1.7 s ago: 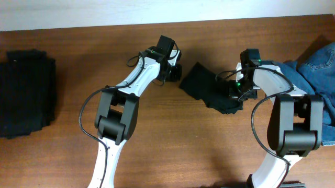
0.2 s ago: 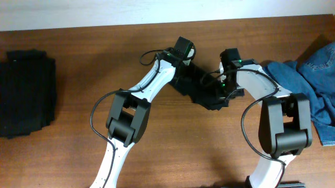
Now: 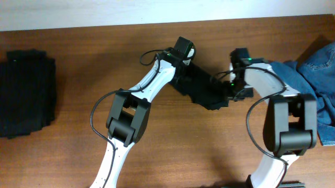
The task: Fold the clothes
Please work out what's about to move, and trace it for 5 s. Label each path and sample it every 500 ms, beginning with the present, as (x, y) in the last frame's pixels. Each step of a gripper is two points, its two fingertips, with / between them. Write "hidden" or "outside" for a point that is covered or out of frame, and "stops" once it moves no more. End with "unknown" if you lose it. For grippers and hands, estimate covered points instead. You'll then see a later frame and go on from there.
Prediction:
small black garment: (200, 87) (198, 86) (197, 86) (195, 84) (195, 83) (195, 84) (191, 83) (160, 61) (161, 57) (177, 60) (143, 59)
robot's left gripper: (188, 75)/(188, 75) (188, 74)/(189, 74) (180, 62)/(193, 64) (166, 58)/(181, 63) (172, 67)/(186, 73) (176, 75)/(185, 79) (179, 78)/(179, 78) (144, 50)/(145, 51) (149, 41)/(151, 42) (178, 45)/(179, 46) (110, 39)/(112, 39)
robot's right gripper: (234, 99)/(234, 99) (233, 90)/(233, 90) (221, 93)/(221, 93) (217, 97)/(217, 97) (217, 97)/(217, 97) (217, 97)/(217, 97) (207, 86)/(223, 86) (215, 77)/(236, 77) (233, 78)/(254, 82) (246, 80)/(267, 85) (244, 79)/(265, 85)

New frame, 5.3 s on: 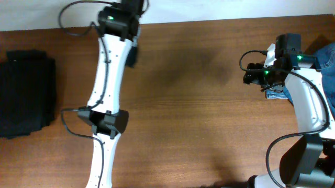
small black garment: (127, 53) (161, 61) (183, 71) (190, 74) (186, 74) stops
robot's left gripper: (117, 36)/(119, 37) (172, 61)/(174, 62) (199, 63)/(211, 69) (188, 62)/(203, 68) (156, 53)/(170, 56) (164, 55)/(178, 59) (165, 54)/(179, 58) (167, 60)/(180, 65) (154, 58)/(167, 61) (137, 60)/(151, 59) (154, 70)/(167, 68)
robot's right gripper: (244, 79)/(265, 84) (244, 80)/(264, 86) (244, 80)/(264, 85) (230, 76)/(241, 77) (202, 85)/(203, 85) (212, 89)/(212, 89) (223, 87)/(224, 87) (211, 81)/(229, 83) (203, 75)/(217, 77) (200, 75)/(213, 77) (220, 74)/(231, 79)

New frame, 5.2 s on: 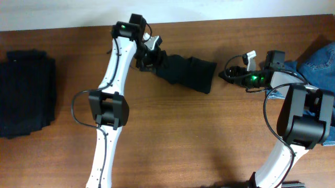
small black garment: (185, 73) (187, 73) (191, 74) (192, 74) (180, 64) (142, 46) (90, 41) (39, 49) (24, 51) (9, 52) (7, 53)
robot's left gripper: (157, 70)/(171, 68) (159, 69)/(172, 67) (171, 71)/(186, 71) (179, 74)/(180, 74) (169, 63)/(170, 63) (138, 45)/(139, 44) (71, 41)/(73, 40) (26, 51)/(28, 50) outside outside outside
robot's right gripper: (219, 76)/(231, 80) (217, 78)/(228, 81) (201, 81)/(213, 81) (203, 81)/(214, 83) (228, 80)/(238, 87) (222, 80)/(233, 87) (209, 85)/(223, 88) (193, 93)/(209, 93) (190, 94)/(207, 92) stops

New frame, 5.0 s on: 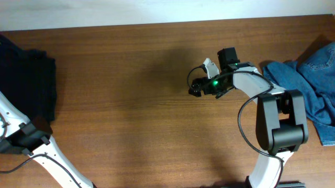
small black garment: (7, 53) (9, 50) (32, 46) (30, 65) (28, 85) (26, 97) stops
robot's left gripper: outside outside (23, 49)/(24, 48) (15, 81)/(15, 80) (37, 102)/(37, 101) (24, 113)/(24, 111) (18, 124)/(22, 100) outside (12, 76)/(12, 76) (30, 83)/(30, 83) (29, 91)/(29, 90)

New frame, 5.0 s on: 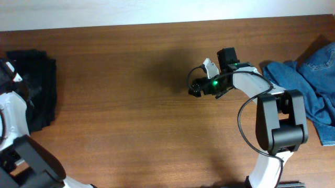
robot's left gripper: (29, 91)/(29, 90) (24, 95)/(24, 94) (30, 91)/(32, 90) (6, 83)/(11, 79) (27, 128)/(45, 109) outside/(13, 68) outside outside outside/(0, 41) outside/(5, 47) outside/(7, 49)

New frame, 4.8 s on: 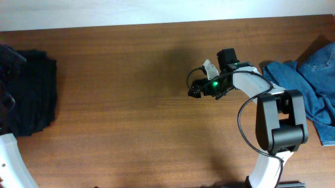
robot's right gripper: (189, 97)/(207, 96) (189, 97)/(207, 96) (189, 97)/(207, 96) (189, 96)/(207, 95) (186, 91)/(203, 89) (181, 97)/(194, 98) (179, 100)/(192, 106) (179, 95)/(191, 105) (186, 91)/(197, 103) (190, 88)/(205, 97) (193, 89)/(210, 96)

